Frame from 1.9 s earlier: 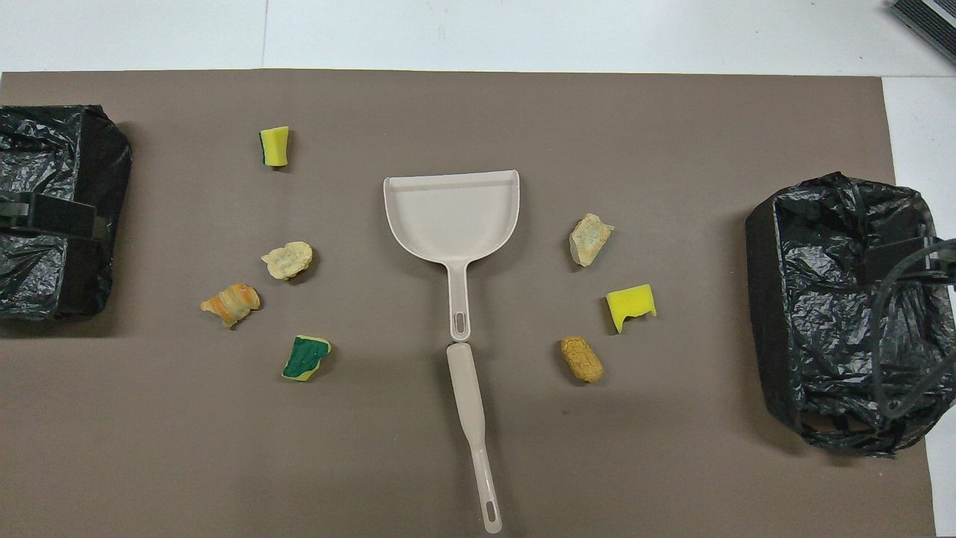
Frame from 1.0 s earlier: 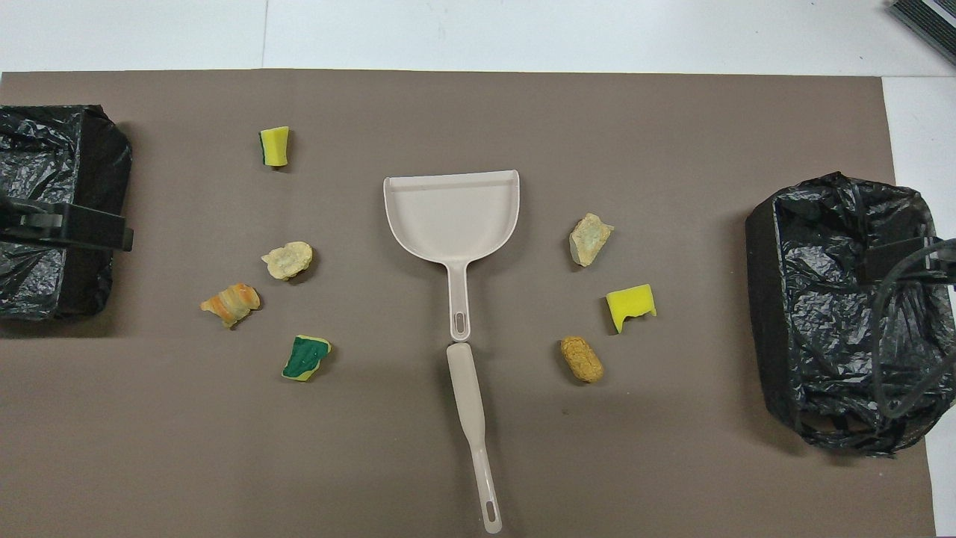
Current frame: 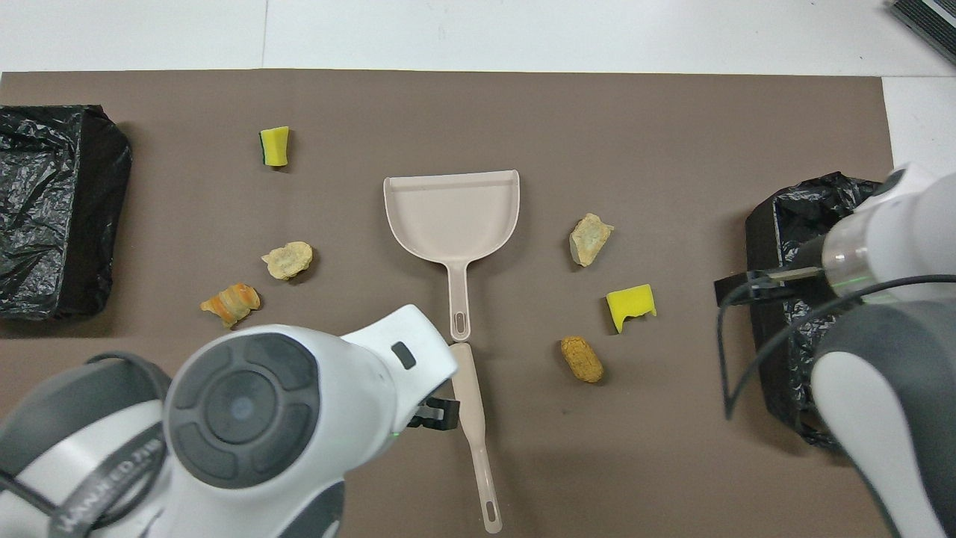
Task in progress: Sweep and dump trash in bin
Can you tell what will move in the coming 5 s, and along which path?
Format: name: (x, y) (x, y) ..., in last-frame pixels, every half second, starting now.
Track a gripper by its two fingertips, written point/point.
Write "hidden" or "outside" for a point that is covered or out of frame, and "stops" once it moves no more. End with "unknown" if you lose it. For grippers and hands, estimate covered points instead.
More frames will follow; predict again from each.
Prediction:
beige dustpan: (453, 230) (453, 230) (453, 230) (453, 230) (460, 228) (471, 226) (477, 224) (486, 270) (456, 301) (465, 300) (467, 300)
beige hand brush: (474, 430) (474, 430) (474, 430) (474, 430) (443, 432) (399, 433) (313, 308) (241, 183) (217, 98) (225, 115) (224, 184)
small yellow sponge block: (275, 146) (275, 146) (275, 146) (275, 146) (275, 146) (275, 146) (275, 146) (275, 146) (275, 146) (278, 159) (286, 187)
robot's left gripper: (429, 406)/(353, 394) (525, 481)/(460, 475) (503, 478)/(456, 476) (485, 481)/(462, 480) (470, 467)/(453, 466) (394, 448)/(377, 445) (291, 362)/(275, 355) (213, 231)/(198, 222) (181, 140)/(167, 129) (171, 138)/(162, 124) (175, 217)/(166, 204)
robot's right gripper: (792, 291)/(721, 297) (575, 272)/(514, 259) (475, 275)/(419, 264) (488, 285)/(433, 282) (478, 291)/(452, 291) (497, 285)/(478, 289) (551, 269)/(535, 285) (566, 272)/(562, 292) (531, 301)/(528, 320) (540, 301)/(536, 320) (541, 302)/(537, 321)

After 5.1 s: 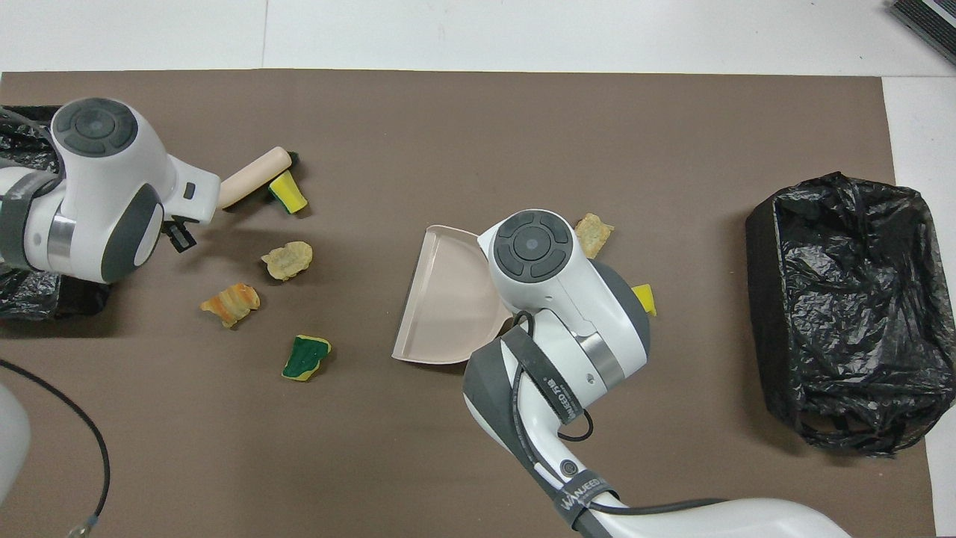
beige hand brush: (224, 194) (260, 261) (208, 266) (169, 306) (205, 326) (300, 318) (370, 328) (387, 369) (323, 412) (288, 443) (299, 406)
small yellow sponge block: (287, 191) (322, 251) (331, 253) (332, 253) (334, 243) (354, 232) (410, 243) (462, 258) stops
pale lumpy food scrap: (288, 260) (298, 269) (306, 266) (306, 266) (314, 261) (346, 256) (408, 268) (457, 286) stops
orange striped pastry piece: (230, 305) (230, 305) (230, 305) (230, 305) (268, 299) (344, 290) (414, 301) (458, 321) stops
robot's left gripper: (177, 235)/(167, 222) (218, 309)/(206, 299) (185, 325)/(167, 319) (112, 368)/(92, 368) (213, 376)/(195, 379) (320, 354)/(304, 356) (383, 378)/(368, 376) (395, 420)/(377, 418) (340, 461)/(322, 466) (317, 493)/(301, 505) (328, 448)/(313, 458)

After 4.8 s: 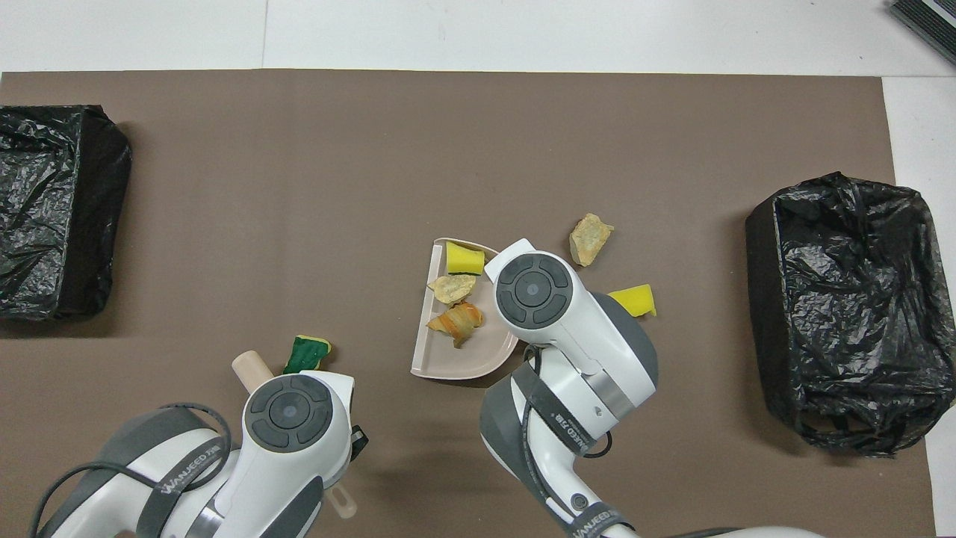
beige dustpan: (475, 309) (475, 309) (475, 309) (475, 309) (475, 309) (475, 309) (475, 309) (486, 304) (506, 294) (622, 277) (792, 259)
beige hand brush: (291, 430) (309, 375) (360, 340) (352, 340) (351, 335) (414, 365) (427, 374) (399, 371) (361, 366) (361, 382) (386, 418)
small yellow sponge block: (465, 260) (465, 260) (465, 260) (465, 260) (465, 260) (468, 264) (467, 264) (474, 255) (492, 243) (604, 222) (771, 197)
pale lumpy food scrap: (453, 287) (453, 287) (453, 287) (453, 287) (453, 287) (469, 293) (471, 294) (476, 287) (495, 275) (605, 258) (771, 240)
orange striped pastry piece: (457, 323) (457, 323) (457, 323) (457, 323) (457, 323) (481, 331) (487, 333) (496, 327) (515, 318) (629, 304) (795, 291)
green and yellow sponge piece: (306, 357) (341, 337) hidden hidden (385, 315) (447, 338) (465, 344) (472, 340) (488, 333) (599, 320) (764, 305)
robot's left gripper: (331, 467)/(316, 479) (336, 416)/(320, 424) (380, 386)/(363, 389) (341, 384)/(323, 385) (348, 382)/(331, 381) (419, 422)/(403, 419) (430, 429)/(414, 426) (392, 422)/(374, 421) (363, 423)/(344, 422) (355, 421)/(336, 420) (377, 470)/(358, 470)
robot's right gripper: (555, 312)/(553, 332) (555, 312)/(553, 332) (555, 312)/(553, 332) (555, 312)/(553, 332) (555, 312)/(553, 332) (555, 313)/(553, 332) (556, 313)/(553, 332) (557, 312)/(554, 331) (579, 302)/(576, 322) (717, 264)/(716, 287) (904, 259)/(902, 282)

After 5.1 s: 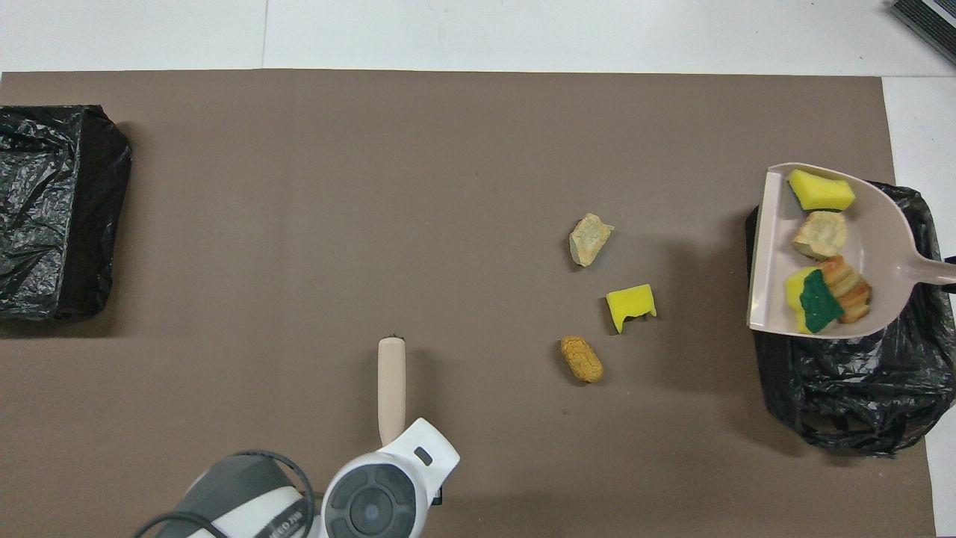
beige dustpan: (842, 254) (885, 266) (927, 277) (917, 284) (938, 282) (786, 205) (603, 183) (479, 224) (421, 251) stops
beige hand brush: (393, 429) (404, 446) (415, 464) stops
small yellow sponge block: (820, 190) (831, 208) (842, 226) (807, 246) (814, 241) hidden hidden (814, 241) stops
pale lumpy food scrap: (820, 235) (845, 240) (869, 245) (808, 274) (805, 279) (805, 279) hidden (805, 279) stops
orange striped pastry piece: (844, 287) (877, 289) (909, 291) (813, 314) (813, 314) (813, 314) hidden (813, 314) stops
green and yellow sponge piece: (813, 300) (847, 307) (882, 313) (805, 341) (805, 341) (805, 341) hidden (805, 341) stops
robot's left gripper: (397, 486)/(379, 487) (426, 522)/(409, 523) (424, 524)/(407, 525) (426, 524)/(406, 526) (446, 501)/(387, 506) (405, 403)/(338, 405) (280, 298)/(206, 289) (154, 265)/(64, 249) (153, 265)/(63, 248) (119, 259)/(30, 246) (107, 237)/(18, 223)
robot's right gripper: (952, 263)/(950, 287) outside outside outside outside (908, 231)/(896, 257) (654, 249)/(634, 261) (504, 304)/(482, 308) (433, 322)/(413, 322) (424, 318)/(405, 318) (437, 308)/(385, 308)

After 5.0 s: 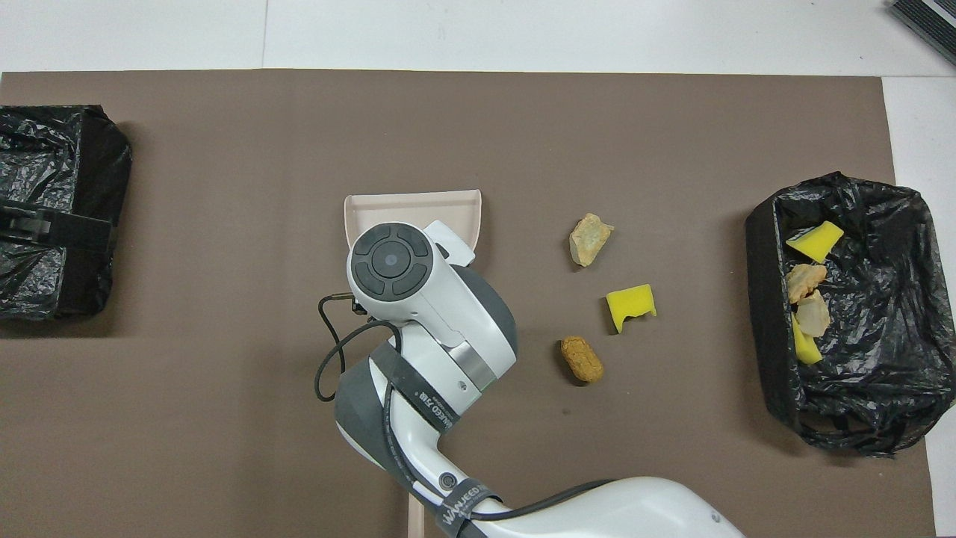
beige hand brush: (417, 466) hidden (417, 466) (417, 466) (418, 466) (421, 466) (458, 452) (574, 382) (673, 325) (710, 310) (693, 309)
robot's left gripper: (107, 237)/(18, 223) (107, 237)/(18, 224) (107, 238)/(18, 224) (112, 238)/(23, 224) (109, 238)/(20, 224) (109, 238)/(20, 224) (109, 238)/(20, 224) (133, 241)/(46, 224) (276, 264)/(200, 245) (411, 309)/(344, 299) (447, 324)/(390, 316)
robot's right gripper: (437, 308)/(385, 308) (446, 378)/(380, 382) (454, 511)/(391, 520) outside outside outside outside (604, 470)/(584, 470) (702, 391)/(682, 393) (734, 380)/(716, 382) (719, 365)/(702, 367)

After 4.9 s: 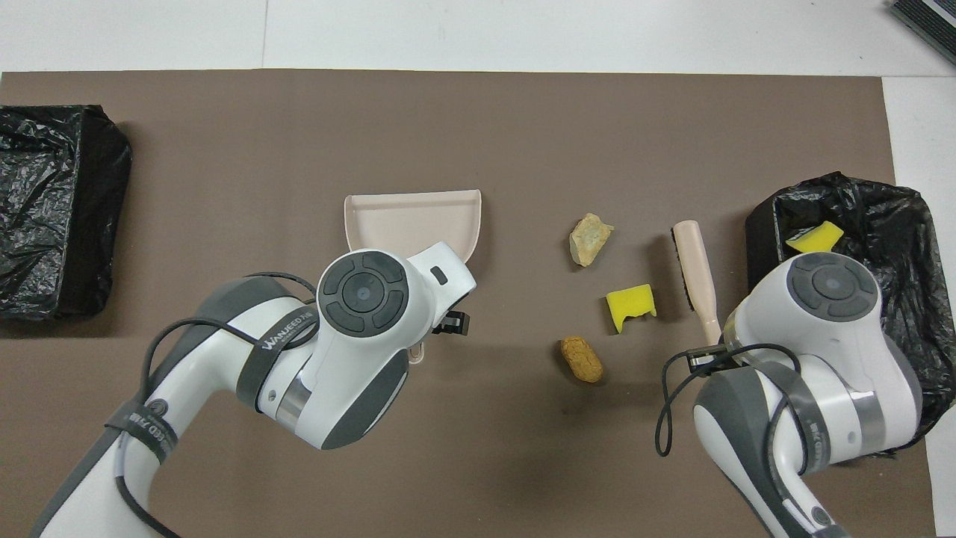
beige dustpan: (414, 250) (419, 249) (427, 243) (404, 234) (396, 253) (392, 271) (396, 280) (396, 290) (400, 300) stops
beige hand brush: (707, 306) (665, 314) (649, 319) (670, 310) (671, 284) (651, 300) (636, 329) (635, 335) (603, 345) (551, 360) (512, 372)
beige angular food chunk: (590, 239) (590, 239) (590, 239) (590, 239) (589, 240) (583, 257) (573, 278) (568, 280) (550, 285) (508, 297) (471, 308)
notched yellow sponge piece: (630, 305) (624, 308) (605, 317) (605, 317) (605, 317) (600, 321) (592, 330) (586, 336) (561, 341) (516, 352) (480, 363)
golden brown nugget: (581, 359) (581, 359) (581, 359) (581, 359) (581, 359) (579, 361) (573, 366) (568, 374) (558, 381) (551, 383) (550, 383)
robot's left gripper: (445, 322)/(387, 314) (446, 322)/(393, 315) (422, 321)/(402, 319) (360, 299)/(342, 290) (314, 295)/(306, 276) (315, 301)/(311, 281) (309, 299)/(305, 279) (306, 308)/(303, 288) (314, 321)/(313, 300) stops
robot's right gripper: (728, 368)/(711, 370) (688, 372)/(672, 376) (682, 381)/(665, 385) (702, 378)/(684, 382) (715, 311)/(701, 320) (698, 348)/(685, 357) (661, 395)/(647, 401) (662, 400)/(647, 403) (630, 408)/(614, 409) (565, 429)/(549, 431) (493, 443)/(477, 444)

